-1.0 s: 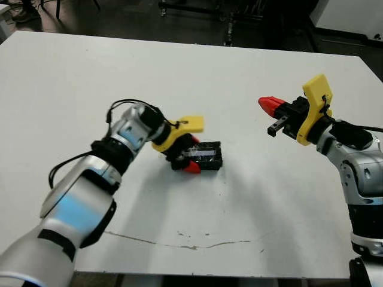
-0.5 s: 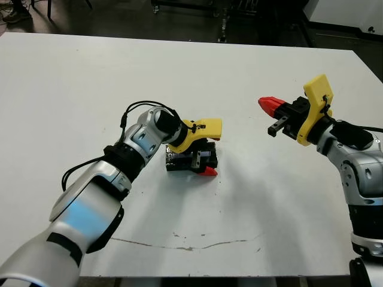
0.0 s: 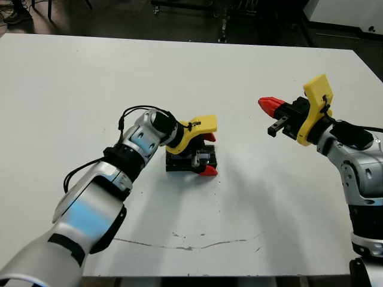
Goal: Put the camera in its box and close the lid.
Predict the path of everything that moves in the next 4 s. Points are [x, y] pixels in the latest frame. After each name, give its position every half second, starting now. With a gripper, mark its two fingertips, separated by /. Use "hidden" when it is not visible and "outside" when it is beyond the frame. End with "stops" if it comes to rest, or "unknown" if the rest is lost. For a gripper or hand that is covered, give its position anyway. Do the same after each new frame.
left gripper: [215, 141]/[217, 174] [214, 136]/[223, 164] [205, 129]/[220, 152] [168, 100]/[191, 117] [106, 53]/[132, 63] [63, 61]/[77, 63] [70, 87]/[75, 89] [91, 102]/[98, 104] [89, 104]/[96, 106]
right gripper: [258, 102]/[260, 99] [258, 103]/[260, 100] [258, 103]/[260, 100] [260, 100]/[262, 97] [264, 94]/[267, 91] [280, 86]/[283, 83] [288, 85]/[292, 83] [288, 89]/[293, 88] [291, 92]/[296, 91]

